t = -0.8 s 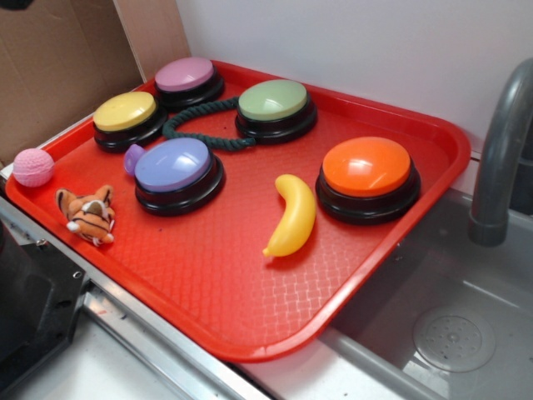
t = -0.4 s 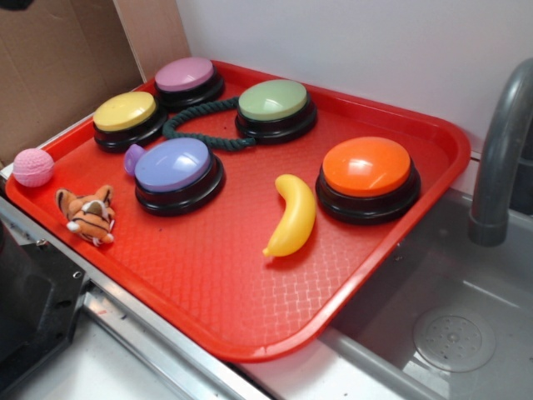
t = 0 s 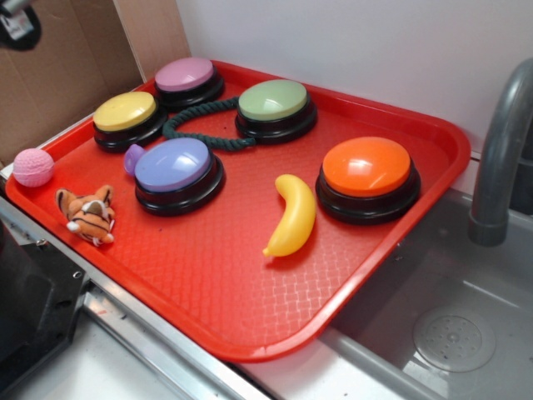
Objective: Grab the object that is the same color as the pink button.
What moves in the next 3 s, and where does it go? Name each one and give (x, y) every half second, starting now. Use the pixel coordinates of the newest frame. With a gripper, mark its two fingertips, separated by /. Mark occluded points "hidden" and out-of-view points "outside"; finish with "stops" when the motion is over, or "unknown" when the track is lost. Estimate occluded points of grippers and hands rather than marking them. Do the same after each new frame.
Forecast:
pink textured ball: (33, 168) (33, 168) (33, 168) (33, 168) (48, 152) (83, 117) (143, 61)
robot's right gripper: outside/(27, 37) outside/(31, 90) outside/(31, 134) outside/(52, 159) (19, 164)/(59, 165) (70, 112)/(100, 117) (164, 40)/(191, 41)

